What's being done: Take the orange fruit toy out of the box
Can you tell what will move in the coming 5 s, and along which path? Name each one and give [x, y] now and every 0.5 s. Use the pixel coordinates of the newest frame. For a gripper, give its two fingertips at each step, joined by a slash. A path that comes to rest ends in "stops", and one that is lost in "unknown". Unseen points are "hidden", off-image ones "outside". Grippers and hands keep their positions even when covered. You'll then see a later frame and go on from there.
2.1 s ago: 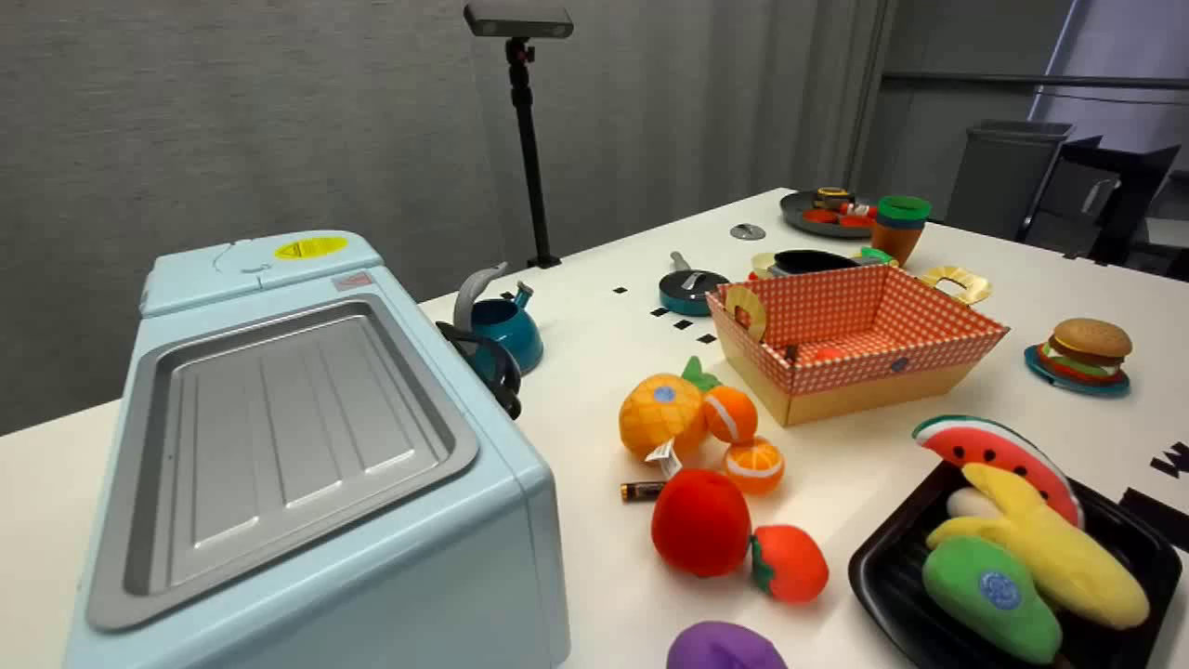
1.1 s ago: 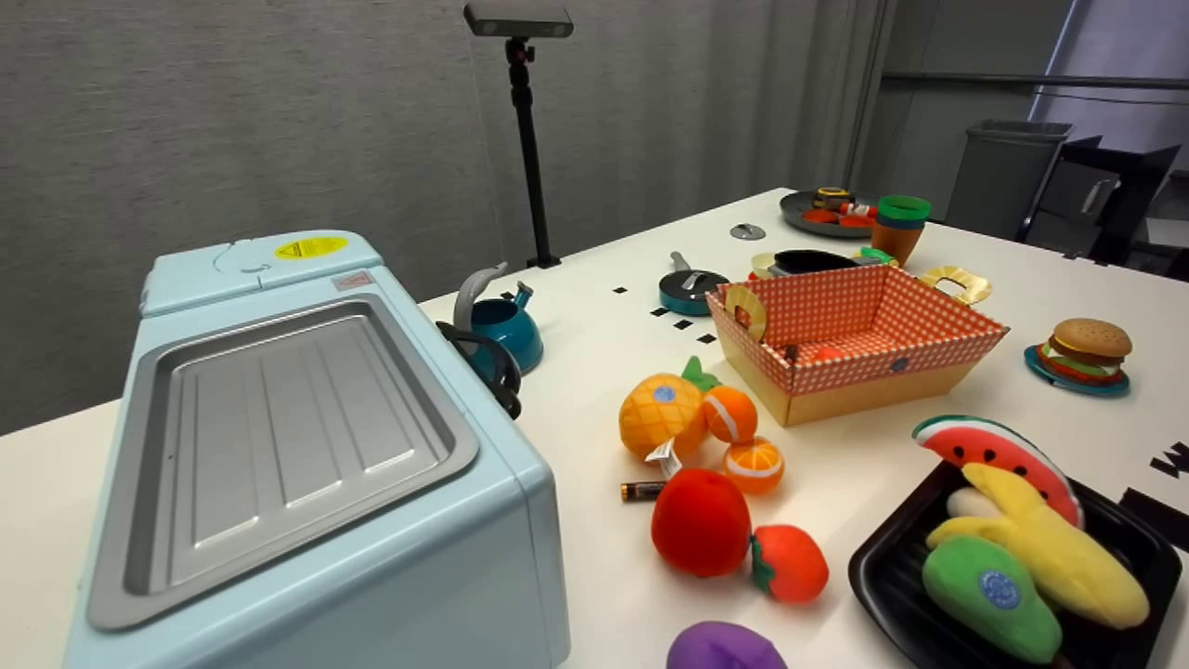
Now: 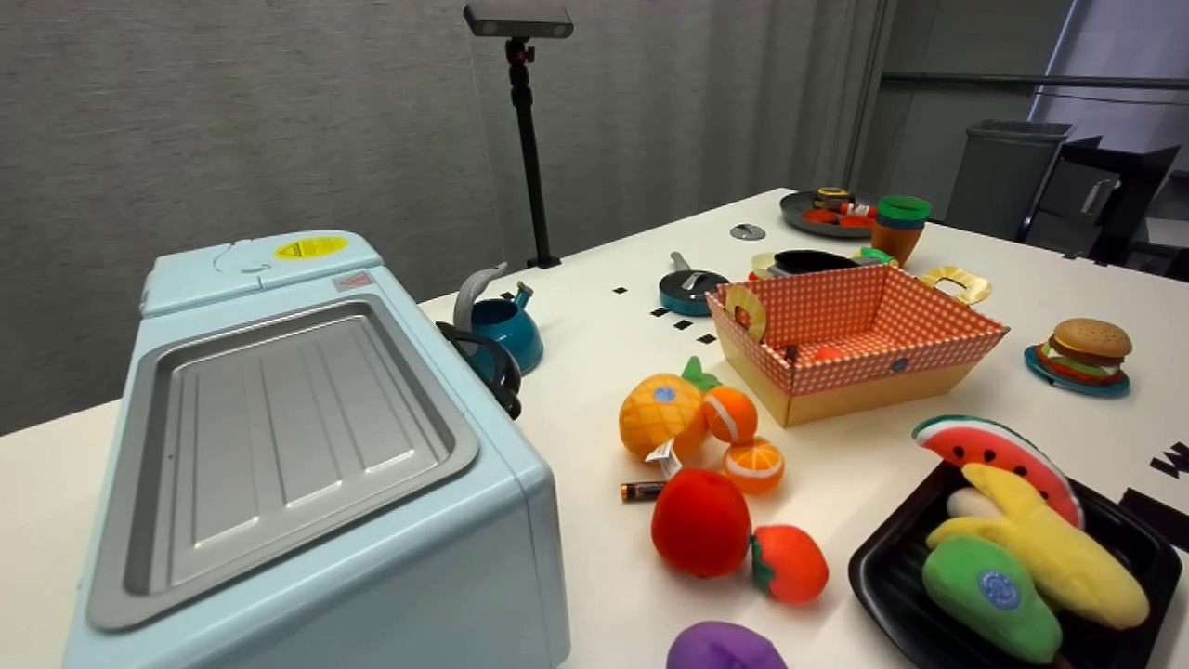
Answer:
gripper: outside outside/[1154, 13] [1159, 20]/[1095, 47] [1156, 21]/[1092, 47] [1110, 70]/[1052, 100] [990, 142]/[939, 173] [977, 145]/[926, 175] [945, 206]/[896, 237] [908, 279]/[859, 308] [878, 314]/[830, 345] [867, 333]/[820, 362]

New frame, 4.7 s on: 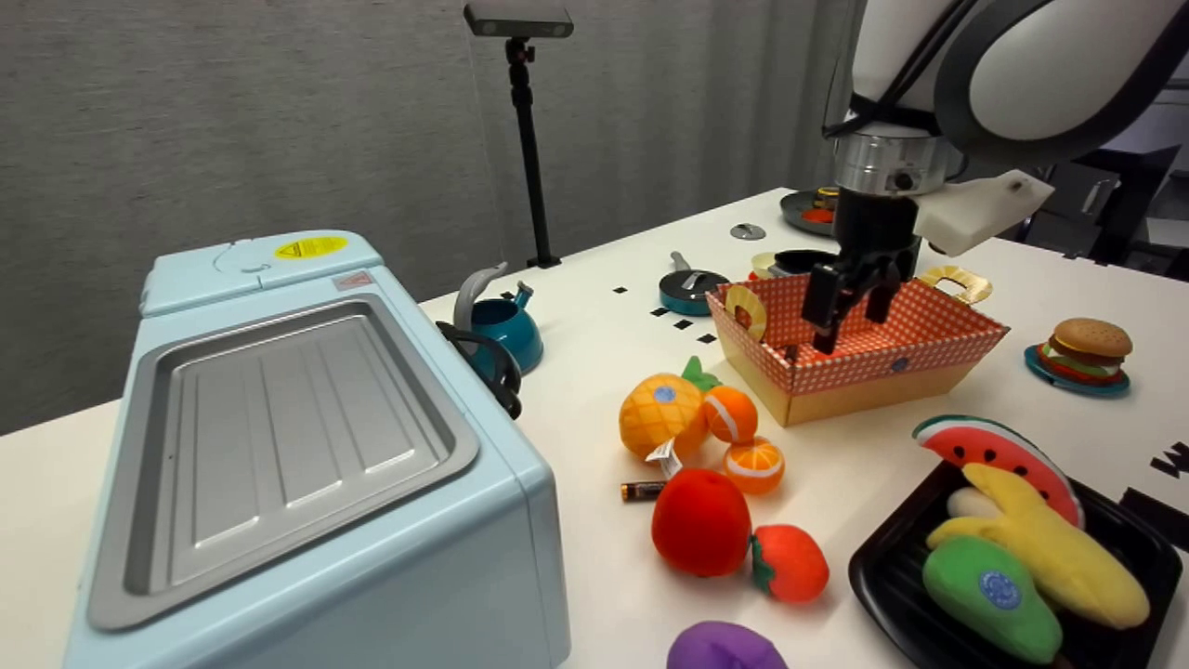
orange-red plush strawberry: [823, 362] [823, 362] [823, 359] [821, 353] [789, 262] [784, 214] [815, 242] [859, 297] [843, 413] [817, 518] [817, 518]
gripper: [872, 321]/[824, 350] [863, 347]/[817, 376] [860, 375]/[835, 390] [840, 360]/[833, 364] [797, 275]/[792, 278] [789, 206]/[783, 209] [833, 278]/[828, 282] [892, 320]/[876, 335] [921, 301]/[885, 336] [910, 254]/[864, 280] [907, 211]/[853, 228]

